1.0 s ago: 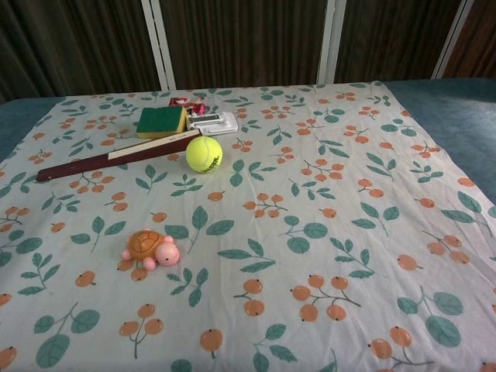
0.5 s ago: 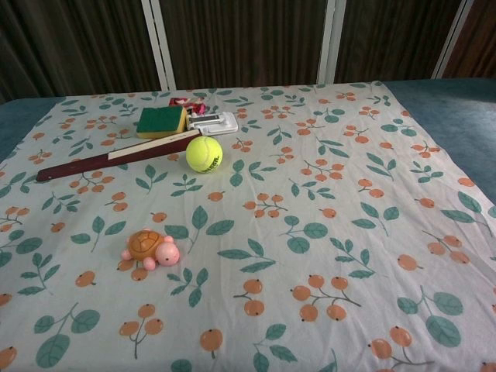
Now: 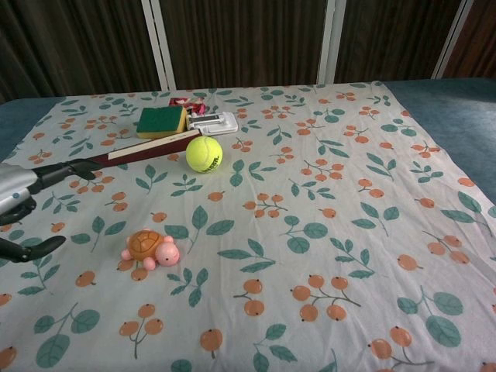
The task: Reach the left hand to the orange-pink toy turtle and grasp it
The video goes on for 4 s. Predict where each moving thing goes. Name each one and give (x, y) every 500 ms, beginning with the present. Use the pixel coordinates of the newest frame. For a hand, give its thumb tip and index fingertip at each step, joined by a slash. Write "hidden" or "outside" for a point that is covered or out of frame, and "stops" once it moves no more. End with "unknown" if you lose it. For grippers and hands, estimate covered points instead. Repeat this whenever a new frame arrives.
orange-pink toy turtle: (151, 249) (151, 249) (146, 250) (145, 239) (148, 233) (147, 246) (136, 242) (137, 244) (145, 245)
left robot hand: (65, 239)/(103, 166) (136, 260)/(174, 199) (137, 262)/(159, 226) (138, 248)/(155, 227) (142, 242)/(160, 221) (140, 258)/(161, 226) (136, 251)/(143, 231) (137, 253)/(146, 235) (116, 254)/(152, 187)

